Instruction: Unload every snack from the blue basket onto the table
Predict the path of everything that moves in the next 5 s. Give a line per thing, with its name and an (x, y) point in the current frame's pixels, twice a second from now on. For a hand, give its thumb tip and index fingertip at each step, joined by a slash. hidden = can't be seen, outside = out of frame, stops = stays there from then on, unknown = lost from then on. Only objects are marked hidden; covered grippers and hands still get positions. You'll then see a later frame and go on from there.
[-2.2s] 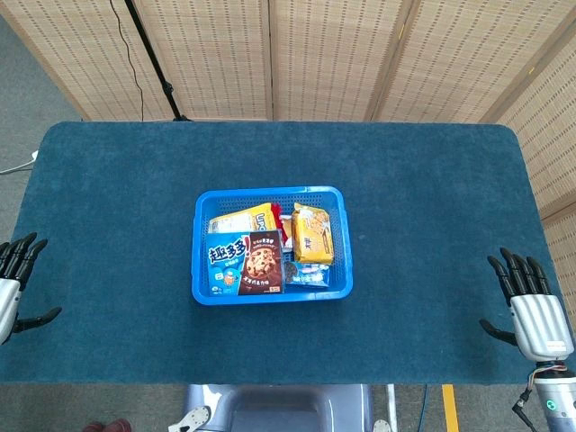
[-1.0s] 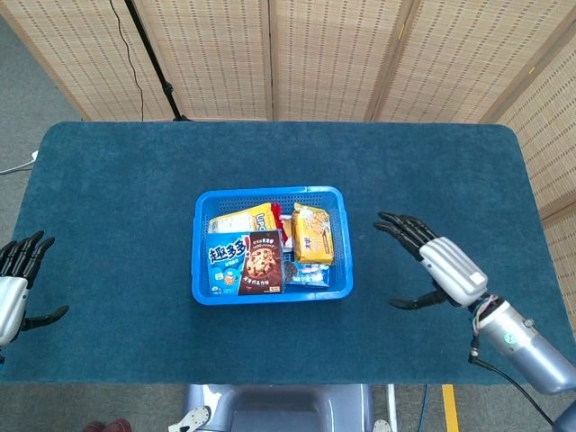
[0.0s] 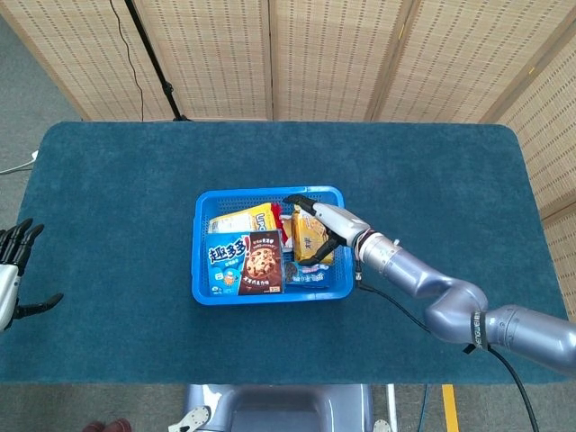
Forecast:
blue and brown cookie box: (245, 263) (245, 263) (245, 263) (242, 262) (241, 261) (241, 262) (246, 255) (276, 237) (335, 195) (373, 185) (378, 186)
left robot hand: (63, 295)/(43, 225) (65, 294)/(47, 224) (67, 293)/(49, 223) (67, 291)/(49, 222) (67, 291)/(49, 221) (66, 291)/(48, 221) (67, 291)/(49, 221) (68, 293)/(52, 224) (67, 295)/(50, 226) (69, 296)/(53, 227) (72, 298)/(58, 229)
right robot hand: (299, 263)/(284, 201) (304, 264)/(293, 209) (303, 264)/(292, 219) (291, 262)/(284, 229) (282, 258)/(279, 234) (275, 254)/(276, 233) (276, 246)/(279, 225) (297, 221)/(301, 198) (346, 171)/(356, 159) (383, 160)/(396, 152) (397, 170)/(415, 135)

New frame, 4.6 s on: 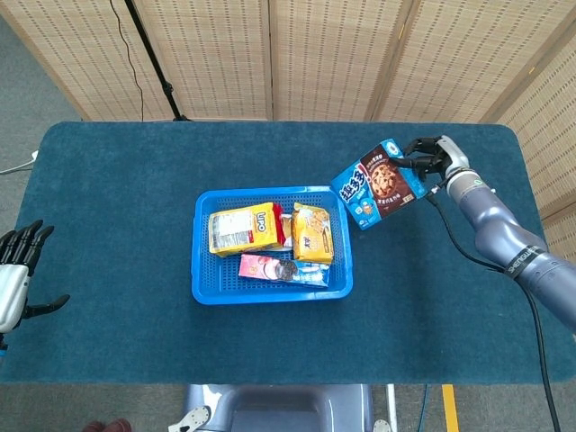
yellow and red Lipo bag: (247, 229) (247, 229) (247, 229) (247, 229) (247, 229) (247, 229) (247, 233) (250, 231) (209, 200) (172, 196) (168, 206)
left robot hand: (69, 296)/(54, 227) (72, 298)/(59, 229) (87, 296)/(79, 227) (132, 287)/(135, 217) (191, 276)/(201, 208) (235, 267)/(247, 204) (245, 264)/(256, 209) (250, 251)/(257, 202) (212, 218)/(209, 168) (177, 215)/(169, 162) (150, 228)/(140, 166)
right robot hand: (390, 160)/(402, 153) (399, 173)/(418, 131) (420, 213)/(439, 147) (451, 282)/(469, 214) (468, 309)/(492, 244) (477, 304)/(506, 239) (481, 301)/(511, 236) (480, 301)/(511, 235) (478, 304)/(507, 237) (473, 306)/(500, 239) (467, 304)/(486, 237)

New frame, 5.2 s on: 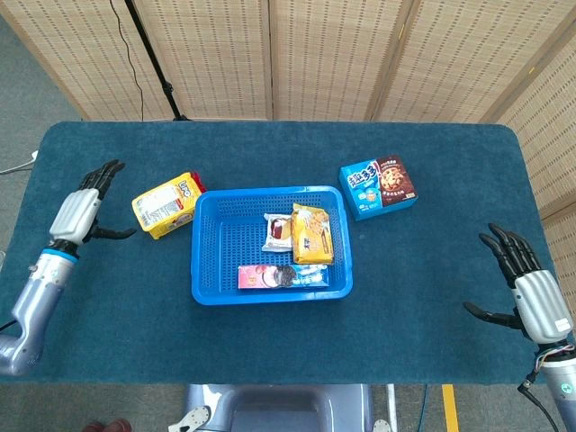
yellow cracker pack: (312, 234) (312, 234) (312, 234) (312, 234) (312, 234) (311, 232) (311, 230) (308, 217) (353, 172) (375, 216) (372, 271)
left robot hand: (136, 230)/(124, 164) (81, 267)/(57, 198) (69, 278)/(43, 209) (74, 278)/(51, 208) (75, 277)/(52, 207) (74, 278)/(51, 208) (75, 279)/(53, 208) (77, 281)/(57, 211) (79, 283)/(60, 212) (84, 287)/(68, 217) (85, 288)/(71, 218)
right robot hand: (464, 303)/(479, 235) (397, 285)/(381, 218) (333, 273)/(301, 212) (306, 270)/(272, 216) (305, 263)/(272, 217) (306, 260)/(280, 226) (307, 255)/(284, 230) (310, 245)/(283, 222) (355, 203)/(328, 175) (383, 228)/(360, 168) (327, 267)/(292, 207)

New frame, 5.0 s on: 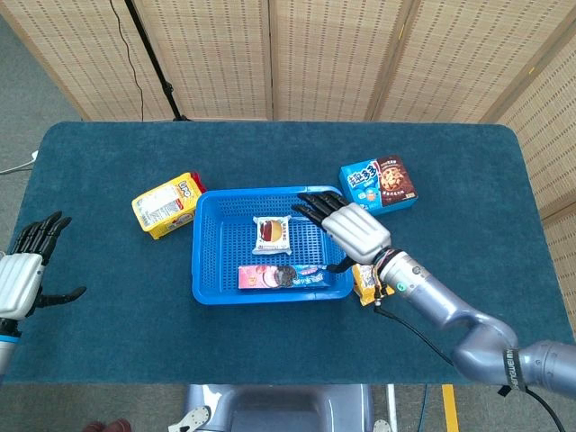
pink and blue Oreo box: (284, 276) (284, 276) (284, 276) (284, 276) (284, 276) (284, 276) (280, 261) (279, 257) (279, 257) (276, 263) (318, 189)
right robot hand: (327, 267)/(292, 207) (299, 272)/(263, 219) (300, 282)/(264, 240) (296, 285)/(262, 246) (294, 287)/(260, 244) (286, 286)/(255, 242) (276, 267)/(250, 222) (275, 265)/(254, 234) (290, 278)/(261, 239) (281, 276)/(260, 248) (314, 207)/(304, 169)

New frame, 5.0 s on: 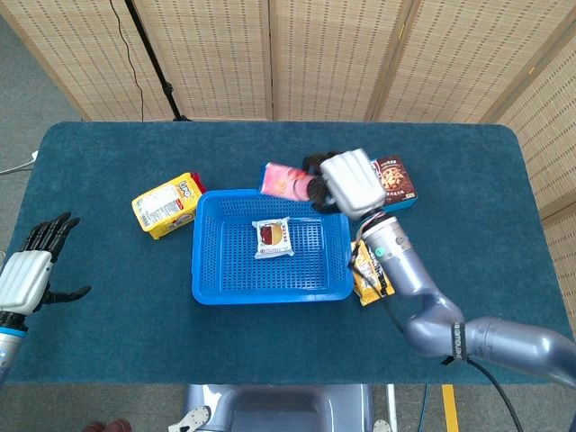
pink and blue Oreo box: (318, 189) (401, 173) (385, 216) stops
small white cake packet: (273, 238) (273, 238) (273, 238) (273, 238) (273, 238) (273, 238) (273, 238) (273, 238) (273, 246) (274, 256) (252, 239)
left robot hand: (91, 287)/(79, 218) (94, 291)/(86, 222) (103, 291)/(97, 222) (143, 283)/(147, 211) (215, 280)/(239, 212) (265, 285)/(291, 225) (275, 271)/(292, 211) (282, 270)/(297, 214) (285, 269)/(298, 219) (286, 263)/(293, 229) (266, 240)/(269, 219)
right robot hand: (314, 207)/(304, 169) (401, 187)/(398, 146) (403, 223)/(397, 159) (438, 252)/(439, 184) (486, 292)/(502, 228) (497, 298)/(523, 235) (503, 297)/(530, 234) stops

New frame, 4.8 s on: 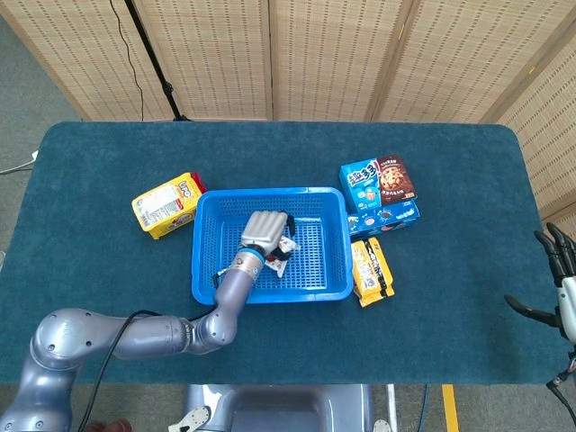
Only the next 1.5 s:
small white cake packet: (276, 253) (215, 219) (151, 257) (158, 257)
left robot hand: (289, 256)/(292, 235) (230, 218)/(233, 194) (167, 257)/(167, 232) (156, 279)/(153, 215)
right robot hand: (505, 296)/(535, 231) (500, 300)/(527, 235) (489, 305)/(513, 240) (488, 308)/(511, 242)

